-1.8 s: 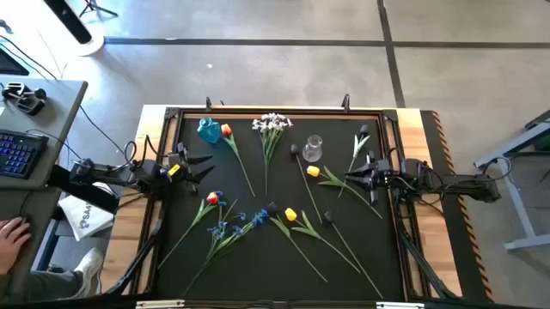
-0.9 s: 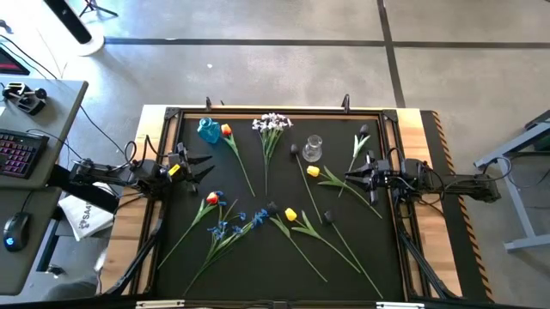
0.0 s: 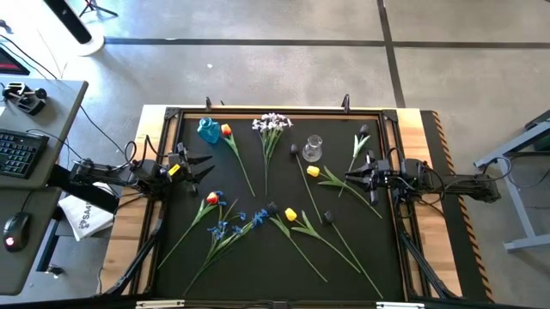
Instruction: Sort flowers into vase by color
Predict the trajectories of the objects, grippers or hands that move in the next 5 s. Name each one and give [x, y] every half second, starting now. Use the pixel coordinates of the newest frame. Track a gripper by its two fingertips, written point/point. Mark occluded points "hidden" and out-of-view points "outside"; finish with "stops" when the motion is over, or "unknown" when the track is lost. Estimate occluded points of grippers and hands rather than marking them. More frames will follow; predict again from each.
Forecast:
white flower bunch: [271, 137] [271, 137] [271, 137] [271, 137] [271, 137] [271, 137] [271, 138] [271, 139] [272, 141] [277, 123] [252, 103]
left gripper: [213, 156]/[215, 166] [211, 154]/[213, 161] [225, 148]/[232, 158] [239, 144]/[250, 155] [253, 149]/[269, 160] [260, 156]/[277, 166] [259, 159]/[274, 167] [258, 158]/[266, 163] [256, 157]/[259, 159] [258, 142]/[260, 144] [241, 122]/[244, 124]

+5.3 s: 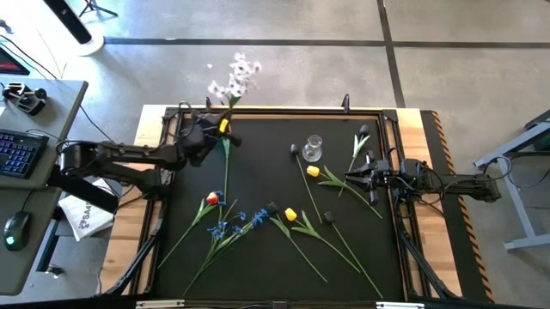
white flower bunch: [233, 91] [210, 78] [201, 75] [203, 77] [202, 81] [198, 85] [193, 89] stops
left gripper: [229, 110]/[232, 112] [206, 96]/[210, 96] [200, 94]/[204, 95] [201, 96]/[205, 97] [205, 103]/[210, 105] [215, 119]/[221, 124] [226, 134]/[232, 143] [232, 138]/[238, 147] [237, 140]/[242, 147] stops
right gripper: [345, 173]/[345, 179] [345, 173]/[345, 179] [345, 173]/[345, 179] [345, 173]/[345, 179] [345, 173]/[345, 179] [345, 173]/[345, 179] [345, 173]/[345, 179] [347, 170]/[348, 175] [351, 165]/[351, 170] [354, 158]/[349, 164] [358, 150]/[347, 157]

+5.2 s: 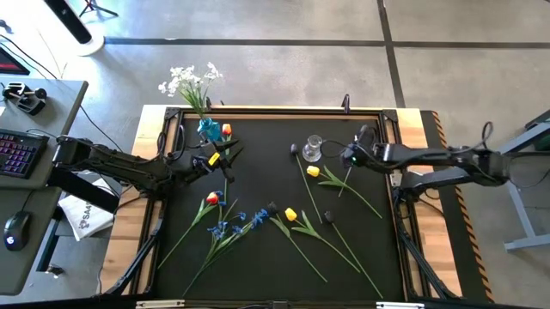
black tulip with leaves: [357, 149] [357, 149] [355, 147] [352, 138] [344, 114] [336, 111] [329, 107] [322, 107] [318, 122] [319, 132] [322, 145]
right gripper: [359, 147]/[345, 154] [361, 150]/[348, 154] [358, 148]/[350, 151] [354, 141]/[350, 143] [346, 122]/[343, 123] [337, 117]/[333, 118] [328, 112]/[324, 113] [321, 113]/[317, 115] [321, 113]/[312, 122] [326, 117]/[315, 129] [329, 135]/[321, 147]

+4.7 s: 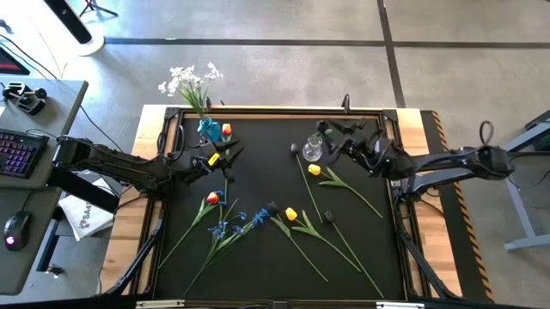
black tulip with leaves: [321, 134] [323, 153] [322, 153] [321, 154] [318, 139] [318, 139] [310, 122] [304, 119] stops
left gripper: [239, 140]/[244, 147] [239, 140]/[244, 147] [239, 139]/[244, 146] [240, 138]/[244, 146] [240, 138]/[244, 146] [239, 137]/[243, 145] [239, 137]/[243, 145] [239, 139]/[243, 146] [240, 140]/[244, 147] [234, 147]/[242, 154] [226, 159]/[238, 164]
right gripper: [328, 120]/[318, 132] [330, 144]/[322, 157] [331, 143]/[323, 157] [332, 142]/[324, 156] [339, 140]/[332, 151] [325, 137]/[319, 144] [316, 123]/[312, 127] [332, 120]/[324, 130] [339, 146]/[329, 160] [334, 164]/[326, 177] [333, 168]/[324, 181]

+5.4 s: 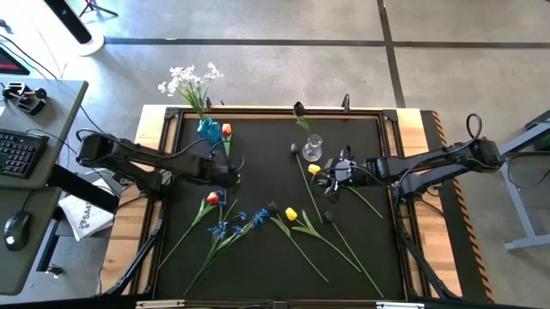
orange tulip: [227, 149] [227, 149] [243, 160] [249, 168] [249, 168] [250, 168] [252, 150] [207, 117] [195, 101] [195, 95] [195, 100]
left gripper: [220, 170]/[235, 173] [223, 172]/[234, 175] [231, 179]/[235, 180] [235, 179]/[240, 183] [241, 169]/[251, 176] [246, 167]/[251, 171] [246, 154]/[249, 156] [210, 119]/[214, 121] [197, 103]/[202, 105] [193, 98]/[197, 100] [188, 96]/[193, 100]

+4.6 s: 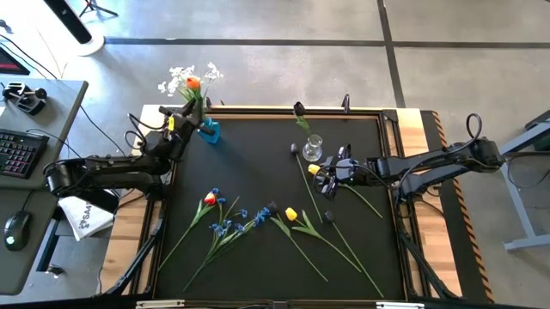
orange tulip: [195, 94] [195, 101] [193, 104] [191, 107] [189, 112] stops
left gripper: [192, 98]/[197, 100] [187, 96]/[192, 100] [188, 98]/[193, 103] [188, 100]/[193, 107] [194, 107]/[200, 117] [232, 143]/[241, 156] [222, 197]/[235, 204] [218, 207]/[234, 214] [221, 204]/[236, 211] [223, 202]/[238, 209] [225, 199]/[240, 206]
right gripper: [326, 166]/[319, 179] [326, 166]/[319, 179] [326, 166]/[319, 179] [326, 166]/[319, 179] [326, 166]/[319, 179] [326, 166]/[319, 179] [326, 166]/[319, 179] [325, 164]/[318, 178] [317, 168]/[311, 178] [308, 173]/[304, 179] [300, 177]/[297, 179]

